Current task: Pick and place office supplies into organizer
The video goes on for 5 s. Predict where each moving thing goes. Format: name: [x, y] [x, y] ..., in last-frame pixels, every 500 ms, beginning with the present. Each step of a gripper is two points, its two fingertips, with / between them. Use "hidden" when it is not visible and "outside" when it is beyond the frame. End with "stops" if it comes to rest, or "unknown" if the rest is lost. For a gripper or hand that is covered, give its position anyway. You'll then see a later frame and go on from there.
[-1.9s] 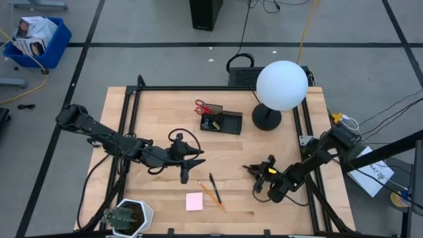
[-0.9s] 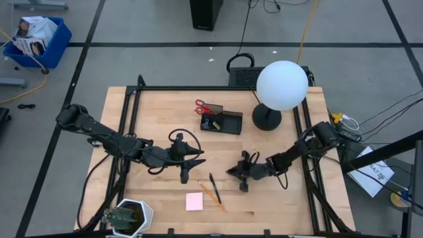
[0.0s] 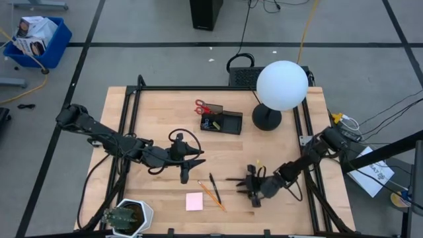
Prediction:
dark brown pen: [238, 180] [238, 179] [239, 178] [239, 177] [239, 176] [234, 168] [222, 163] [216, 159] [212, 156] [208, 155] [208, 155]
robot's right gripper: [237, 191]/[237, 186] [247, 185]/[247, 179] [248, 182]/[249, 177] [252, 177]/[252, 176] [247, 178]/[247, 177] [242, 172]/[242, 171] [230, 165]/[230, 164] [223, 159]/[223, 158] [219, 160]/[219, 159] [214, 158]/[214, 157] [214, 157]/[214, 156]

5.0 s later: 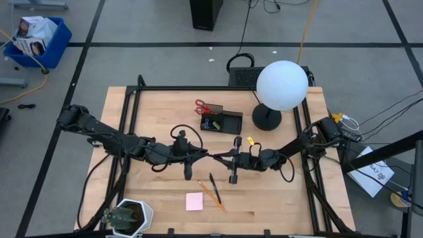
dark brown pen: [208, 155] [206, 147] [207, 126] [206, 109] [206, 105] [210, 106] [211, 107] hidden [212, 108] stops
robot's left gripper: [208, 150]/[208, 152] [207, 144]/[207, 145] [206, 121]/[207, 122] [203, 107]/[204, 108] [204, 100]/[205, 101] [210, 101]/[211, 102] [211, 103]/[214, 106] [215, 108]/[217, 111] [218, 139]/[219, 143] [204, 158]/[204, 163] [203, 161]/[203, 166]
robot's right gripper: [214, 157]/[214, 156] [218, 169]/[219, 159] [229, 180]/[231, 171] [231, 180]/[232, 171] [229, 177]/[231, 169] [229, 177]/[231, 169] [229, 177]/[231, 169] [228, 177]/[230, 169] [224, 175]/[226, 168] [214, 185]/[216, 177] [214, 189]/[216, 182]

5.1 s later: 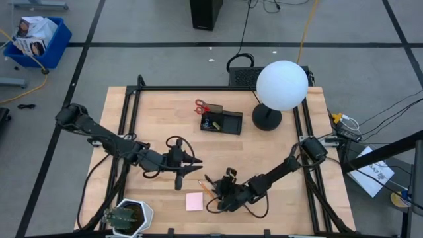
black pen: [215, 186] [216, 186] [217, 185] [217, 183] [222, 169] [225, 155] [223, 151] [221, 153] [217, 147] stops
robot's left gripper: [202, 161]/[203, 166] [203, 161]/[203, 166] [202, 161]/[203, 166] [203, 161]/[203, 166] [204, 156]/[205, 160] [208, 145]/[210, 155] [208, 143]/[211, 153] [208, 143]/[211, 152] [209, 139]/[212, 148] [209, 138]/[212, 148] [210, 142]/[210, 144]
robot's right gripper: [217, 189]/[219, 182] [230, 185]/[231, 181] [233, 182]/[234, 179] [231, 179]/[231, 178] [231, 170]/[232, 169] [233, 159]/[234, 158] [232, 155]/[232, 154] [229, 156]/[230, 155] [225, 150]/[225, 149] stops

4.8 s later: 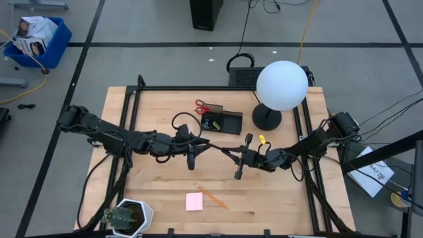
black pen: [216, 147] [215, 142] [213, 137] [210, 118] [206, 105] [208, 105] hidden hidden hidden [210, 108] [210, 108]
robot's left gripper: [209, 141]/[211, 145] [210, 141]/[211, 143] [210, 136]/[211, 137] [208, 118]/[209, 120] [202, 101]/[203, 102] [207, 102]/[208, 103] [213, 108]/[215, 109] [215, 108]/[218, 110] [214, 115]/[216, 118] [212, 138]/[214, 142] [211, 141]/[213, 145]
robot's right gripper: [222, 150]/[222, 149] [222, 151]/[223, 147] [223, 164]/[224, 156] [228, 178]/[229, 169] [229, 180]/[230, 171] [229, 179]/[230, 171] [229, 179]/[230, 171] [229, 179]/[230, 171] [230, 183]/[230, 175] [225, 200]/[225, 193] [218, 204]/[219, 197]

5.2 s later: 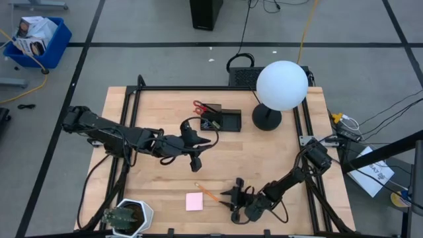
orange pencil: [211, 196] [215, 194] [218, 190] [217, 191] [213, 195] [213, 193] [213, 191] [216, 182] [219, 176] [216, 186] [215, 188]
robot's right gripper: [220, 201]/[221, 194] [219, 200]/[220, 192] [222, 197]/[224, 191] [229, 192]/[230, 188] [227, 186]/[227, 185] [234, 187]/[234, 183] [233, 184]/[233, 183] [230, 176]/[230, 176] [232, 170]/[232, 169] [232, 182]/[232, 180] [215, 205]/[216, 194]

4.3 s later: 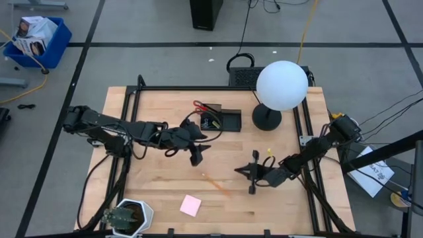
orange pencil: [217, 185] [215, 187] [214, 189] [213, 191] [214, 188] [216, 184] [217, 180] [220, 172] [221, 165] [212, 163] [195, 175]
robot's left gripper: [207, 137]/[210, 145] [206, 136]/[211, 147] [207, 141]/[210, 151] [207, 142]/[210, 151] [207, 142]/[210, 151] [208, 142]/[211, 151] [208, 141]/[211, 149] [209, 140]/[212, 149] [211, 141]/[214, 148] [210, 147]/[212, 153] [209, 151]/[210, 158]
robot's right gripper: [234, 169]/[234, 169] [221, 204]/[220, 196] [216, 201]/[218, 191] [227, 189]/[229, 182] [229, 183]/[230, 177] [231, 181]/[231, 179] [230, 178]/[230, 177] [229, 171]/[229, 170] [230, 165]/[230, 165] [231, 160]/[231, 160] [229, 178]/[229, 174]

